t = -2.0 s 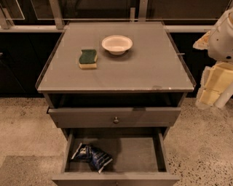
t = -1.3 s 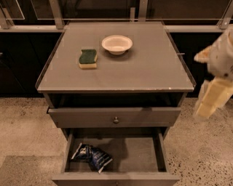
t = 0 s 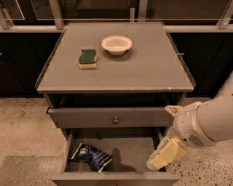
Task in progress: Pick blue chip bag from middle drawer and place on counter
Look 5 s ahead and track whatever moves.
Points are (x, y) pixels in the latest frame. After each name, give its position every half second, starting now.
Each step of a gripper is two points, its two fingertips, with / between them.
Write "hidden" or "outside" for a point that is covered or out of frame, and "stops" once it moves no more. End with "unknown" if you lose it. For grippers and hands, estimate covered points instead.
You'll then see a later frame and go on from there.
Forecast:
robot gripper with yellow fingers: (150, 166)/(166, 108) (137, 169)/(157, 124) (121, 175)/(142, 139) (112, 173)/(135, 143) (111, 173)/(135, 144) (92, 167)/(117, 139) (86, 165)/(111, 137) (86, 165)/(112, 139) (86, 166)/(112, 142) (85, 167)/(109, 147) (84, 169)/(107, 150)

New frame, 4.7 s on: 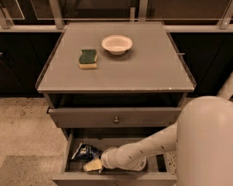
blue chip bag: (92, 157) (91, 156) (89, 156) (88, 155) (88, 155) (94, 159) (106, 168) (114, 173) (116, 170) (139, 145) (159, 129)
robot gripper with yellow fingers: (85, 168)/(108, 148) (84, 169)/(107, 150) (87, 167)/(102, 154) (91, 164)/(98, 158) (93, 164)/(99, 158) (101, 167)/(107, 161) (114, 178)/(120, 172) (123, 184)/(129, 177) (125, 181)/(132, 173) (151, 155)/(159, 143) (175, 139)/(184, 122)

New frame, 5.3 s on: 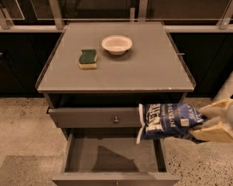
blue chip bag: (171, 122) (175, 109) (161, 110) (142, 110) (124, 100) (112, 93) (110, 93) (126, 72) (135, 64) (138, 62) (138, 60)
robot gripper with yellow fingers: (190, 132)/(199, 113) (196, 118)/(206, 97) (181, 118)/(189, 99) (158, 115)/(164, 98) (137, 102)/(143, 87) (124, 92)/(128, 79) (122, 92)/(126, 78) (136, 75)/(141, 64) (144, 67)/(149, 58) (147, 65)/(152, 56) (147, 64)/(151, 54)

